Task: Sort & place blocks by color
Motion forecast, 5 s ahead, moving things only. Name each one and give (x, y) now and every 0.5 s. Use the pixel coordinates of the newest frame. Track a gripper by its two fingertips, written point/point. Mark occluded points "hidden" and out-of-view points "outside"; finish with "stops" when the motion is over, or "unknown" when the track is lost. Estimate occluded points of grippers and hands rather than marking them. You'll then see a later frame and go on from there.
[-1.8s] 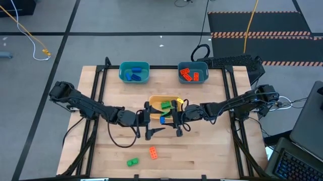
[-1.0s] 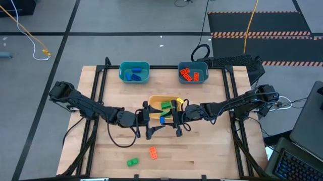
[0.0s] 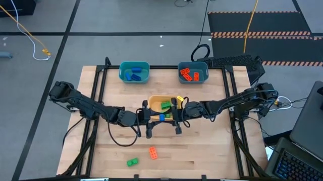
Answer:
blue block: (162, 117) (155, 108) (149, 99) (140, 75) (141, 72) (143, 74) stops
robot's left gripper: (164, 114)/(165, 119) (164, 111)/(165, 117) (155, 101)/(156, 107) (140, 73)/(143, 77) (137, 68)/(141, 70) (135, 67)/(143, 72) (146, 94)/(148, 102) (143, 132)/(142, 139) (135, 148)/(135, 156) (130, 157)/(130, 165) (133, 157)/(134, 165)
robot's right gripper: (160, 122)/(160, 117) (160, 123)/(160, 115) (161, 123)/(161, 114) (161, 122)/(161, 114) (161, 122)/(161, 114) (161, 122)/(160, 113) (164, 123)/(163, 115) (167, 125)/(166, 117) (162, 126)/(161, 119) stops

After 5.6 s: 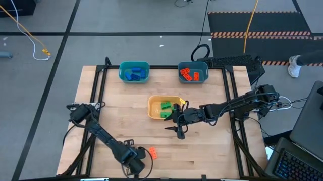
robot's left gripper: (133, 154)/(134, 161) (146, 121)/(147, 125) (153, 97)/(156, 102) (152, 97)/(156, 107) (156, 96)/(157, 104) (156, 116)/(155, 124) (146, 123)/(143, 132) (138, 125)/(134, 135) (137, 128)/(133, 137) (140, 139)/(135, 148) (140, 137)/(136, 146)
robot's right gripper: (164, 128)/(164, 120) (168, 128)/(167, 120) (168, 126)/(168, 118) (168, 126)/(168, 118) (168, 133)/(168, 126) (165, 146)/(165, 138) (155, 152)/(156, 144) (150, 154)/(153, 147) (156, 150)/(158, 143) (172, 137)/(175, 131) (174, 139)/(176, 132)

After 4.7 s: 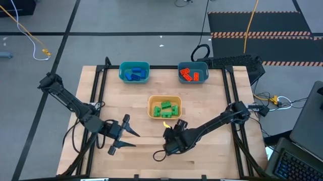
orange block: hidden hidden hidden hidden (181, 95) (189, 79) (195, 68) (195, 72) stops
robot's left gripper: (140, 137)/(136, 147) (140, 136)/(136, 146) (140, 136)/(136, 145) (140, 134)/(137, 144) (145, 123)/(144, 132) (150, 115)/(150, 124) (149, 114)/(150, 122) (150, 105)/(152, 112) (147, 96)/(150, 103) (146, 96)/(148, 103) (150, 99)/(152, 106)
robot's right gripper: (171, 136)/(174, 129) (175, 141)/(178, 132) (178, 141)/(181, 133) (177, 134)/(178, 130) (184, 98)/(186, 94) (190, 75)/(192, 71) (196, 70)/(199, 67) (192, 71)/(198, 65) (181, 86)/(184, 79) (176, 99)/(178, 92) (174, 105)/(175, 98)

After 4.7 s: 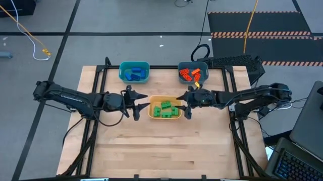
robot's left gripper: (148, 96)/(150, 103) (151, 100)/(153, 107) (152, 96)/(154, 104) (153, 93)/(155, 100) (147, 94)/(150, 101) (135, 95)/(136, 102) (131, 101)/(131, 107) (130, 103)/(130, 110) (130, 104)/(130, 111) (130, 103)/(130, 109) (130, 102)/(130, 108)
robot's right gripper: (174, 105)/(176, 98) (172, 102)/(173, 95) (171, 101)/(172, 94) (173, 101)/(175, 95) (184, 102)/(185, 95) (195, 103)/(196, 96) (196, 105)/(197, 99) (196, 108)/(197, 102) (198, 110)/(198, 104) stops

